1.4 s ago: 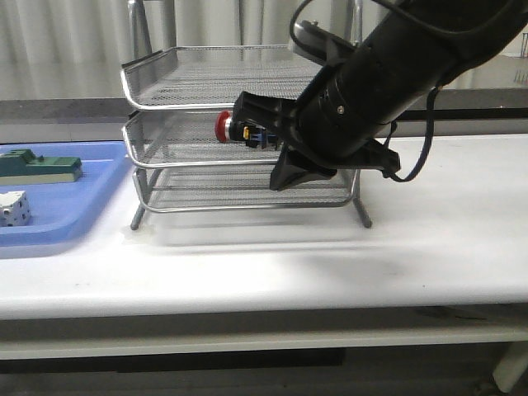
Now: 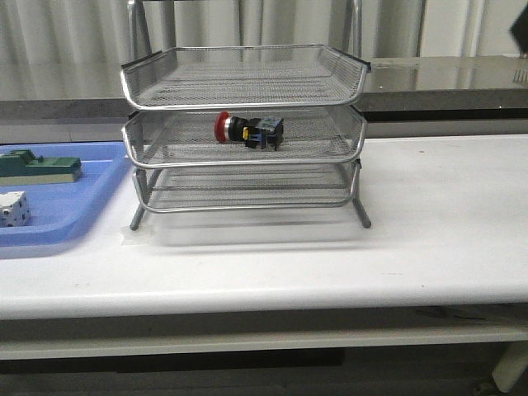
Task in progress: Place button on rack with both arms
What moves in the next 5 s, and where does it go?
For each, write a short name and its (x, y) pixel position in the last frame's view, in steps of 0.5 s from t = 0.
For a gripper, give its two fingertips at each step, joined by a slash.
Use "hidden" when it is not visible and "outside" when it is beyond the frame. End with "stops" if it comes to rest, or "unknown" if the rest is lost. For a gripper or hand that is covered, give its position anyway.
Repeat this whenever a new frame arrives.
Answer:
robot's right gripper: (515, 40)/(515, 40) outside outside outside outside outside stops

